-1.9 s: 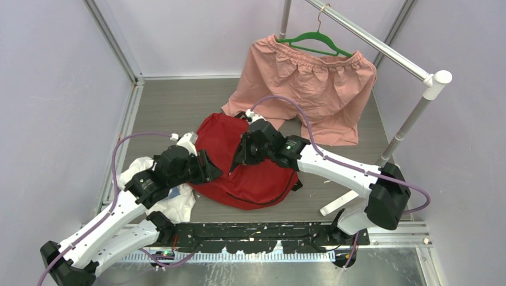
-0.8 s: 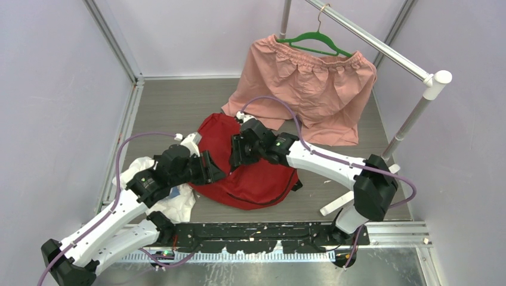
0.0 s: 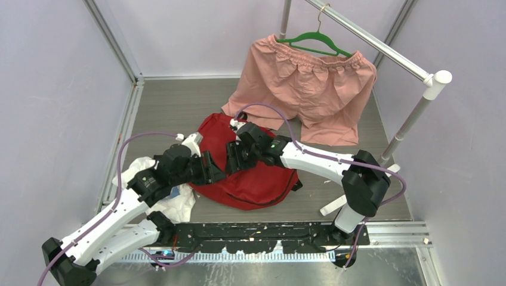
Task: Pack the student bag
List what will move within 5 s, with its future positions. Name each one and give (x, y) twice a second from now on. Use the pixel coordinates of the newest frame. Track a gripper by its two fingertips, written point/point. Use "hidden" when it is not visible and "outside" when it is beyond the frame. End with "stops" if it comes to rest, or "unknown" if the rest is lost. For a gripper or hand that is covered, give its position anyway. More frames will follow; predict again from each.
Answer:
red backpack: (241, 165) (241, 165) (241, 165) (241, 165) (241, 165) (241, 165) (241, 165) (242, 166) (240, 169) (237, 174) (236, 175)
robot's left gripper: (217, 176)/(225, 175) (218, 176)/(226, 175) (220, 176)/(228, 175) (220, 177)/(228, 176) (220, 179)/(228, 178) (219, 178)/(227, 177) (212, 176)/(220, 174) (211, 180)/(219, 177) (210, 178)/(219, 176) (207, 175)/(216, 173) (206, 179)/(214, 178)
robot's right gripper: (226, 171)/(236, 168) (228, 171)/(230, 171) (230, 173)/(230, 173) (231, 172)/(231, 172) (239, 163)/(239, 163) (240, 161)/(240, 161) (243, 164)/(247, 163) (274, 148)/(282, 149) (264, 188)/(272, 189) (255, 173)/(265, 172) (225, 167)/(229, 164)

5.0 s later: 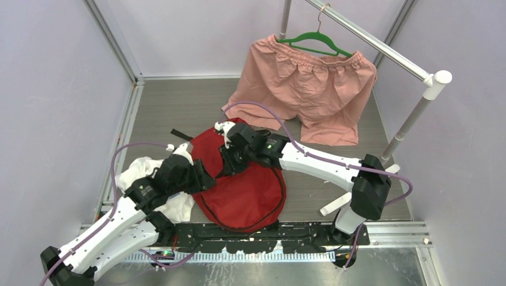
robot's left gripper: (206, 183)/(215, 181) (208, 187)/(216, 185) (207, 183)/(214, 180) (210, 187)/(211, 186) stops
robot's right gripper: (225, 171)/(228, 168) (230, 187)/(233, 185) (229, 188)/(231, 185) (222, 174)/(225, 172) (214, 183)/(222, 180) (211, 185)/(216, 183) (210, 187)/(210, 187) (214, 189)/(214, 189) (215, 188)/(215, 188) (216, 188)/(221, 187) (211, 183)/(220, 183)

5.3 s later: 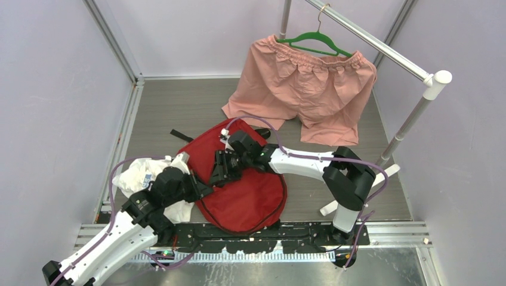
red backpack: (234, 176) (234, 176) (234, 176) (238, 174) (241, 172) stops
robot's left gripper: (212, 190)/(212, 190) (212, 190)/(212, 190) (212, 190)/(212, 190) (211, 191)/(211, 191) (211, 191)/(211, 191) (212, 191)/(213, 190) (212, 189)/(213, 189) (212, 190)/(212, 190) (212, 187)/(221, 183) stops
robot's right gripper: (209, 183)/(218, 183) (210, 185)/(215, 185) (213, 185)/(215, 185) (220, 182)/(222, 181) (227, 180)/(228, 180) (226, 181)/(228, 181) (227, 182)/(229, 182) (229, 183)/(235, 182) (229, 180)/(233, 179) (231, 183)/(231, 183) (233, 190)/(233, 190)

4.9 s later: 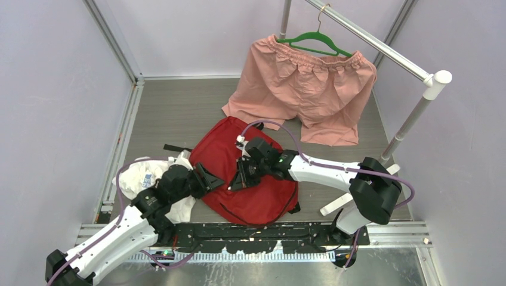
robot's left gripper: (216, 186)/(223, 181) (219, 182)/(220, 182) (219, 182)/(219, 182) (218, 183)/(218, 183) (215, 180)/(215, 180) (217, 183)/(218, 183) (217, 184)/(218, 184) (217, 184)/(217, 184) (216, 184)/(216, 184) (215, 186)/(215, 186) (212, 188)/(213, 188)
robot's right gripper: (233, 190)/(233, 190) (232, 188)/(237, 187) (223, 189)/(232, 186) (222, 192)/(226, 191) (236, 169)/(241, 169) (224, 186)/(233, 186) (222, 189)/(226, 189) (223, 182)/(230, 184) (234, 179)/(234, 179) (241, 174)/(241, 174) (252, 157)/(252, 157)

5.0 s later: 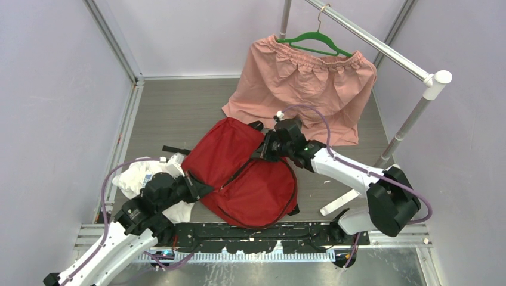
robot's left gripper: (212, 188)/(213, 188) (214, 189)/(214, 189) (219, 189)/(219, 189) (220, 189)/(220, 189) (219, 189)/(219, 189) (217, 190)/(217, 190) (217, 192)/(217, 192) (216, 194)/(217, 194) (218, 196)/(218, 196) (213, 202)/(214, 202) (209, 194)/(221, 189)
robot's right gripper: (252, 156)/(252, 156) (230, 168)/(237, 169) (231, 180)/(238, 182) (232, 179)/(238, 183) (234, 181)/(236, 182) (234, 180)/(238, 183) (226, 187)/(228, 188) (227, 191)/(227, 191) (234, 190)/(234, 190) (244, 181)/(244, 181) (242, 183)/(242, 183)

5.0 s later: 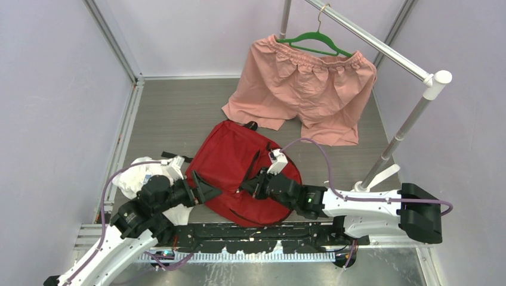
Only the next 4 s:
robot's left gripper: (208, 194)/(221, 190) (218, 186)/(223, 183) (219, 186)/(219, 186) (220, 185)/(221, 185) (222, 185)/(222, 185) (221, 186)/(221, 186) (222, 186)/(223, 186) (220, 187)/(220, 187) (219, 192)/(219, 192)

